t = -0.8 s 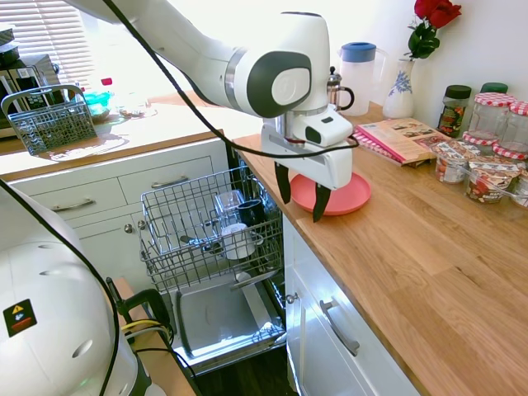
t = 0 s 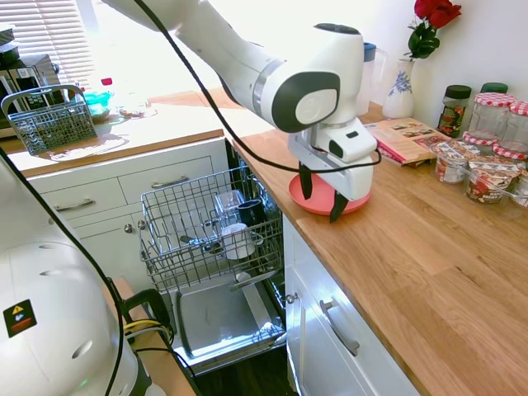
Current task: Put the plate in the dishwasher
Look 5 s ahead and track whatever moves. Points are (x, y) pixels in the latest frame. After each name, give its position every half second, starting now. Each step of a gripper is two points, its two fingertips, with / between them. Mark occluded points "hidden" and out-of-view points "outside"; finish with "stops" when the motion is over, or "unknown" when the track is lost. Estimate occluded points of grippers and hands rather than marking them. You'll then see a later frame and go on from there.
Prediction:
red plate: (329, 191) (329, 191) (328, 191) (325, 188) (319, 184) (318, 168) (248, 100) (210, 134) (200, 162) (201, 186) (195, 202)
robot gripper: (307, 199)/(332, 222) (319, 195)/(341, 218) (331, 192)/(349, 215) (335, 197)/(346, 212) (336, 199)/(339, 207) (341, 170)/(343, 175) (267, 87)/(270, 88) (225, 113)/(224, 114) (206, 135)/(203, 137) (203, 158)/(200, 161) (195, 171)/(191, 174)

